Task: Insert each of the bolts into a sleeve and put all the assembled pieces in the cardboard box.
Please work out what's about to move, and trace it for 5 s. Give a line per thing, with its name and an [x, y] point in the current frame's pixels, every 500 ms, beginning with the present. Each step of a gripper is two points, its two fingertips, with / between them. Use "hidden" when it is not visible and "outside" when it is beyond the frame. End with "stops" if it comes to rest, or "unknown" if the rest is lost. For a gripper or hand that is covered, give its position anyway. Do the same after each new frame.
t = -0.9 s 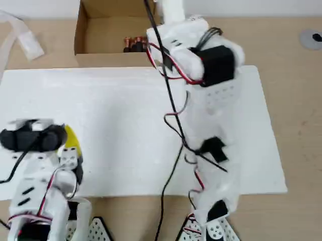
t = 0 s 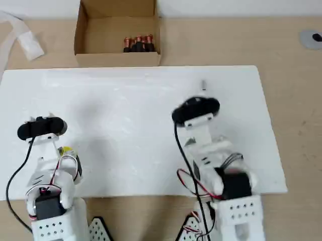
right gripper: [202, 127]/[191, 130] [196, 143]/[189, 145] stops

